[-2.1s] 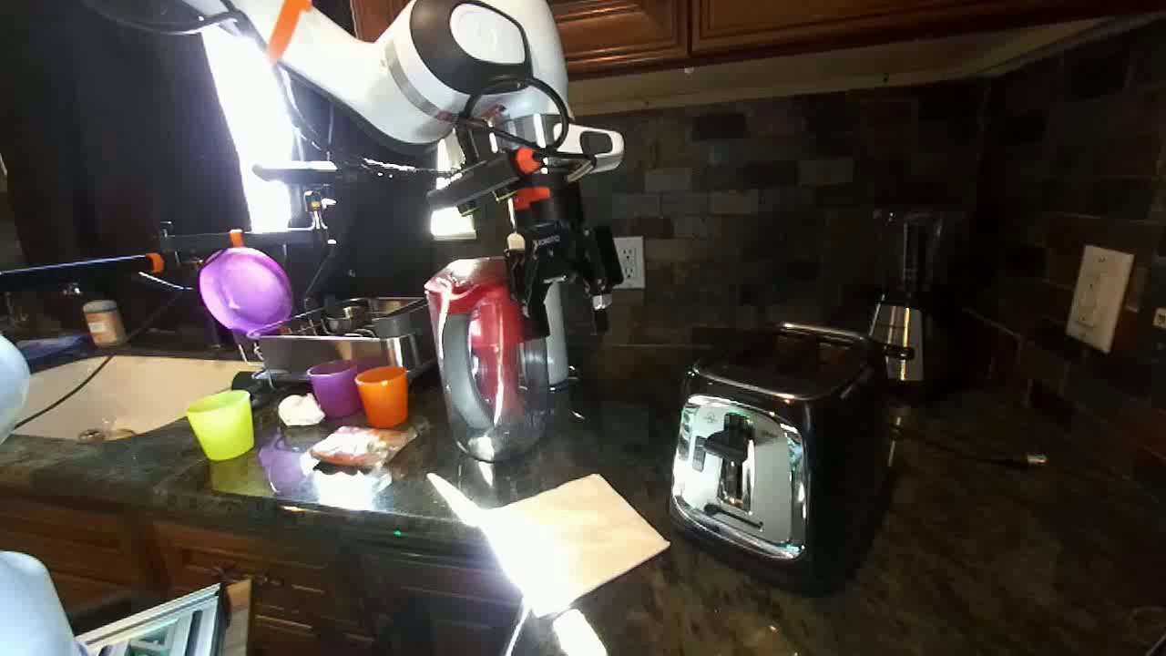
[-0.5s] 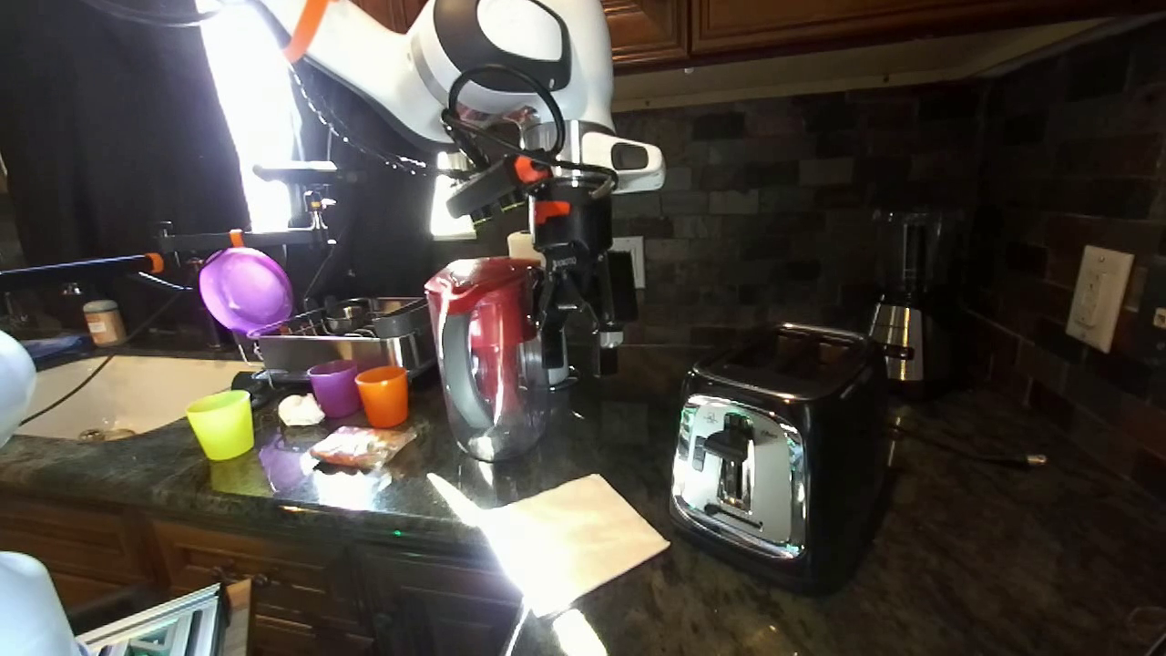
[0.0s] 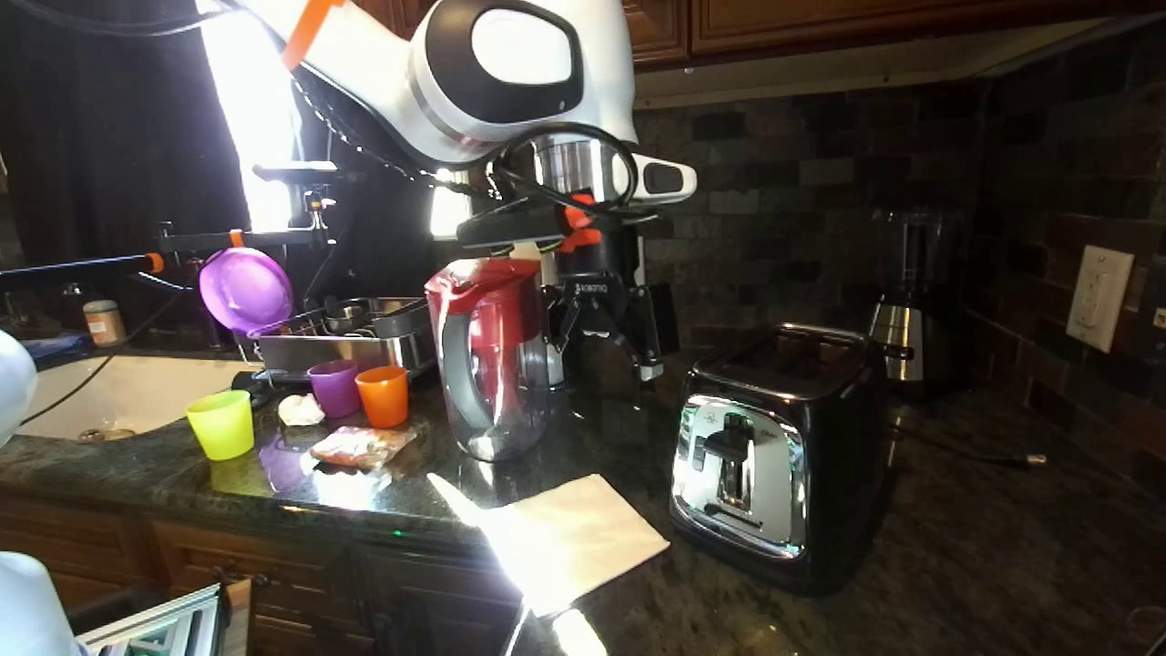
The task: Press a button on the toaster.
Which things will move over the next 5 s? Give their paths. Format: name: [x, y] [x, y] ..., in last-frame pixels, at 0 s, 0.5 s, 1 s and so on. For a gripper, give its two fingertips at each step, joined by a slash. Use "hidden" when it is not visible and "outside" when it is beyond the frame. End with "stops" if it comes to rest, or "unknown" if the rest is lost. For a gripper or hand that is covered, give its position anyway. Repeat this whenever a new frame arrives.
gripper: [644, 405]/[578, 390] [648, 432]/[578, 409] [638, 454]/[592, 439] [640, 454]/[638, 454] [657, 451]/[657, 450] [663, 449]/[662, 449] [669, 447]/[668, 446] stops

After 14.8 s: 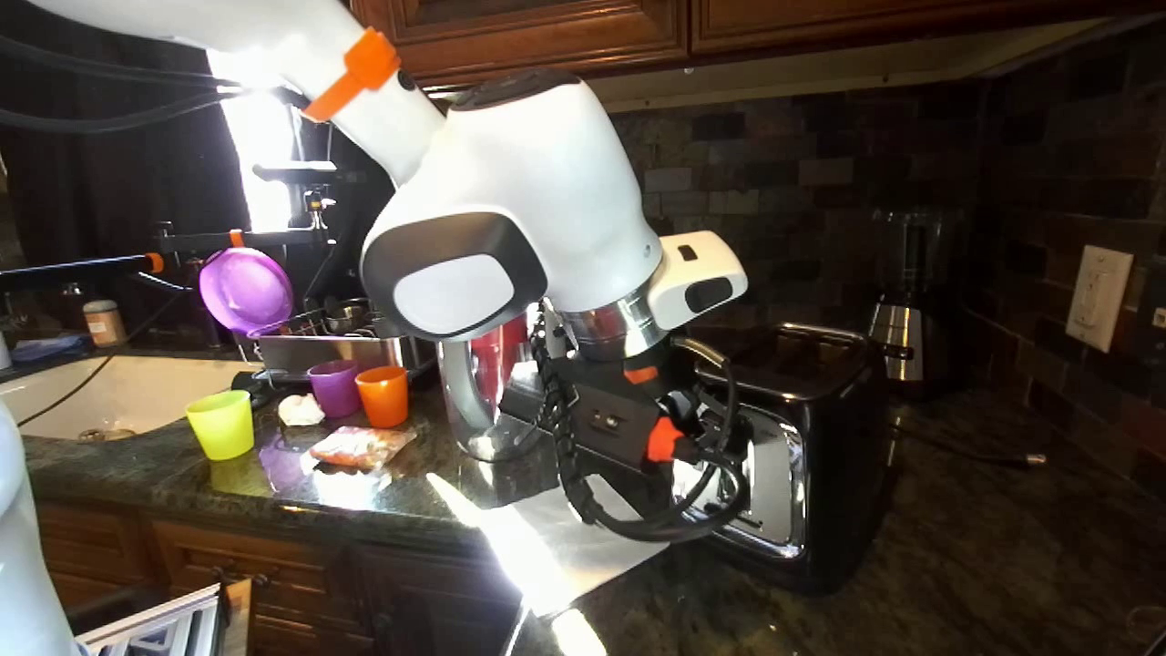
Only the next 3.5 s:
gripper: [693, 455]/[693, 455] [693, 463]/[693, 463] [684, 502]/[684, 502] [661, 495]/[661, 494] [638, 489]/[627, 483] [628, 488]/[579, 459] [631, 463]/[562, 430] [618, 424]/[552, 401]

